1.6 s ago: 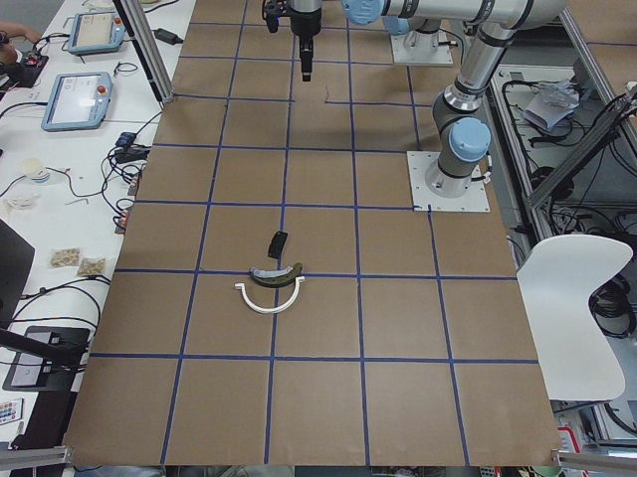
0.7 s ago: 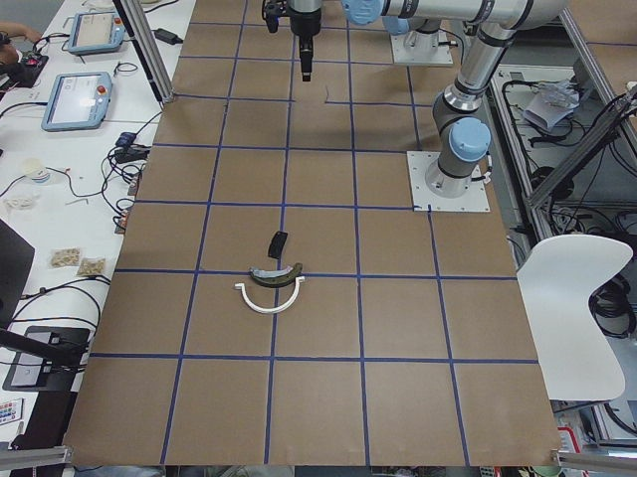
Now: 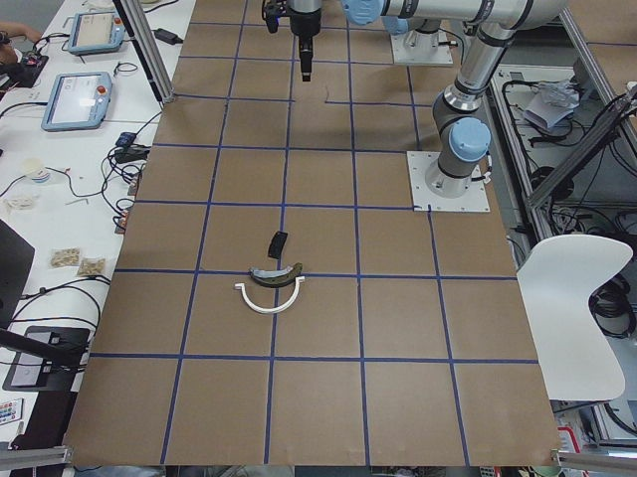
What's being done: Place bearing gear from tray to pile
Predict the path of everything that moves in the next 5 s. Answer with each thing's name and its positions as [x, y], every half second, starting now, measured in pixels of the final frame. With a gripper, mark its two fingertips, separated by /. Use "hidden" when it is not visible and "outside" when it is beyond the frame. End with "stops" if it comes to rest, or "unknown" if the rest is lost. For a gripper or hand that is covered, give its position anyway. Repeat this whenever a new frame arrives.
robot's left gripper: [307, 82]/[306, 61] [307, 82]/[306, 61] [307, 81]/[306, 61] [307, 80]/[306, 59] [307, 80]/[307, 59] [307, 81]/[307, 61] [305, 82]/[304, 62] [286, 81]/[284, 61] [283, 97]/[281, 79] [290, 107]/[287, 92] [291, 107]/[289, 92]
robot's right gripper: outside outside outside [293, 14]/[291, 11] [293, 67]/[291, 64] [292, 99]/[291, 95] [286, 71]/[282, 59] outside outside outside outside

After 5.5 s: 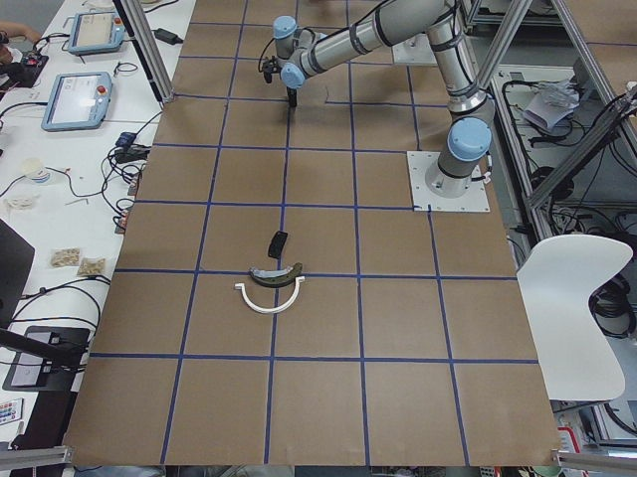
small black bearing gear: hidden hidden hidden [280, 169] [295, 229] [297, 244] [300, 245] stops
robot's left gripper: [294, 109]/[293, 99] [294, 106]/[293, 101] [288, 115]/[289, 109] [288, 181]/[290, 173] [302, 227]/[303, 218] [302, 246]/[304, 237] [295, 250]/[300, 227] [286, 208]/[289, 184] [280, 151]/[283, 130] [289, 117]/[289, 97] [294, 99]/[291, 81]
robot's right gripper: outside outside outside outside outside outside [301, 15]/[300, 12] [302, 60]/[301, 57] [301, 101]/[301, 98] [286, 59]/[288, 49] outside

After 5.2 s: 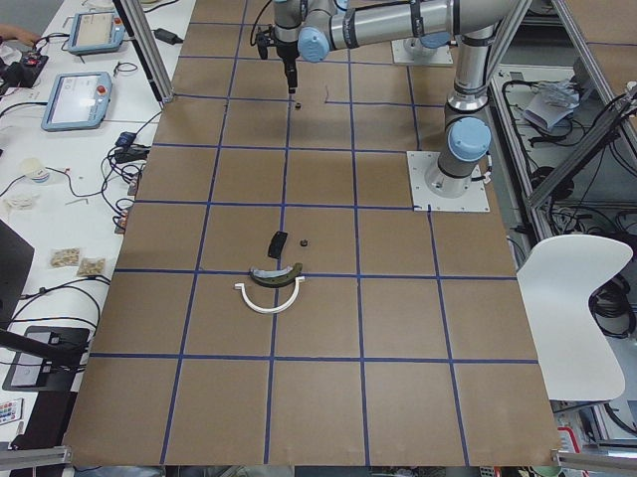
small black bearing gear: [298, 105] [298, 105] [298, 105] [298, 105] [298, 105] [296, 113] [292, 137] [290, 163] [305, 205] [310, 229] [306, 235]
robot's left gripper: [292, 94]/[289, 76] [296, 101]/[292, 85] [301, 110]/[299, 95] [302, 116]/[301, 103] [299, 115]/[298, 105] [299, 111]/[299, 106] [291, 118]/[292, 113] [292, 168]/[292, 163] [312, 220]/[312, 214] [315, 232]/[315, 226] [309, 237]/[309, 230]

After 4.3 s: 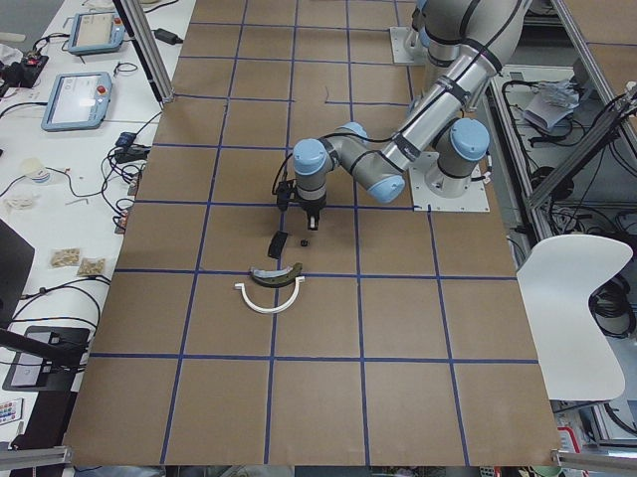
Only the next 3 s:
small black bearing gear: [313, 227] [308, 232] stops
robot's left gripper: [315, 229]/[315, 223] [312, 235]/[312, 229] [304, 240]/[305, 225] [295, 206]/[298, 185] [304, 131]/[303, 110] [316, 73]/[313, 54] [318, 64]/[318, 44]

